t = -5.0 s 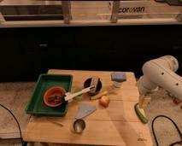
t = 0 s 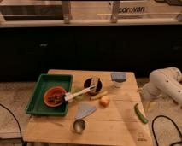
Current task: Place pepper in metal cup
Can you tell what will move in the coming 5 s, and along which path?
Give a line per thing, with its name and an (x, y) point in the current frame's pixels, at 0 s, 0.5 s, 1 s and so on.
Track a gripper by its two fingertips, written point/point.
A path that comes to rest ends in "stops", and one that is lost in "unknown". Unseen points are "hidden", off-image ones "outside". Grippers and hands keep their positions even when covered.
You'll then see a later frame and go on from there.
robot's right gripper: (146, 109)/(137, 90) (147, 111)/(138, 92) (148, 114)/(139, 95) (147, 112)/(137, 94) (148, 114)/(138, 96) (149, 115)/(137, 97) (153, 114)/(137, 99) (150, 113)/(133, 101) (147, 113)/(129, 102) (144, 111)/(126, 103) (143, 111)/(125, 103)

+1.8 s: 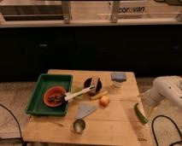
robot's right gripper: (148, 114)/(138, 96) (148, 114)/(137, 96) (152, 114)/(138, 98) (152, 113)/(135, 100) (149, 114)/(131, 102) (145, 112)/(127, 102) (143, 111)/(125, 103) (141, 111)/(126, 104) (136, 110)/(131, 107) (135, 108)/(134, 108) (136, 109)/(132, 107)

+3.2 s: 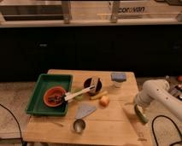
green chili pepper: (140, 115) (140, 115) (139, 115) (139, 116) (138, 116) (138, 116) (137, 116) (136, 117) (136, 117) stops
robot's right gripper: (143, 111)/(125, 103) (139, 111)/(128, 106) (135, 109)/(133, 108) (135, 108)/(134, 108) (138, 110)/(130, 106) (141, 112)/(129, 106) (140, 112)/(129, 107) (141, 113)/(128, 107) (142, 114)/(128, 108) (144, 116)/(127, 107) (143, 116)/(129, 109)

